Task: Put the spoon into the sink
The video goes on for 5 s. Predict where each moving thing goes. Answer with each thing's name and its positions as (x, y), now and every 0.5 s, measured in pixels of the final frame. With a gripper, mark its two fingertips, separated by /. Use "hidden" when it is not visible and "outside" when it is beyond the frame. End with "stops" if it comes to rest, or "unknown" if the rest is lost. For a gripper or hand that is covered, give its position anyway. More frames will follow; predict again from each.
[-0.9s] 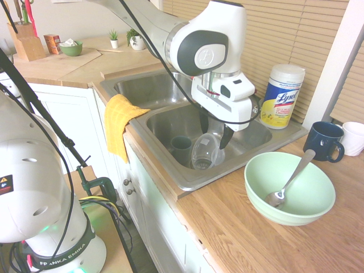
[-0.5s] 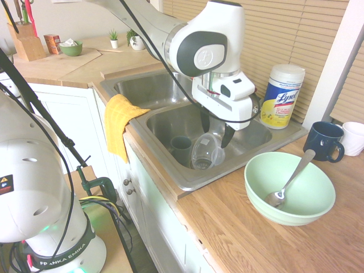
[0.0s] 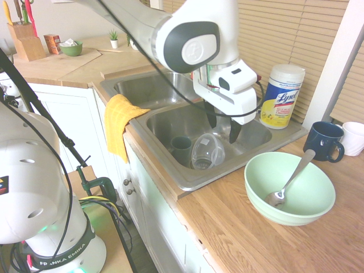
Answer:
gripper: (233, 136)/(215, 122) (250, 142)/(230, 125) (268, 161)/(246, 142) (279, 164)/(254, 146) (292, 174)/(266, 153) (300, 179)/(273, 159) (301, 178)/(282, 163) (293, 177)/(284, 170) (290, 175)/(289, 174) (291, 176)/(291, 176) (298, 176)/(298, 176)

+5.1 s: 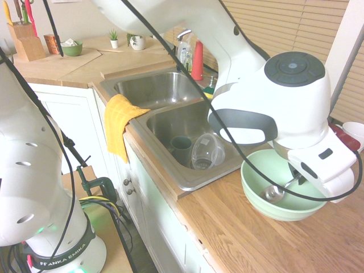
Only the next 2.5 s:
metal spoon: (293, 180) (300, 169) (294, 125) (249, 80) (217, 110) (201, 126)
gripper: (298, 176)/(298, 176) (307, 166)/(307, 166) (306, 124)/(306, 124) (260, 71)/(260, 71) (220, 102)/(220, 102) (203, 130)/(203, 130)

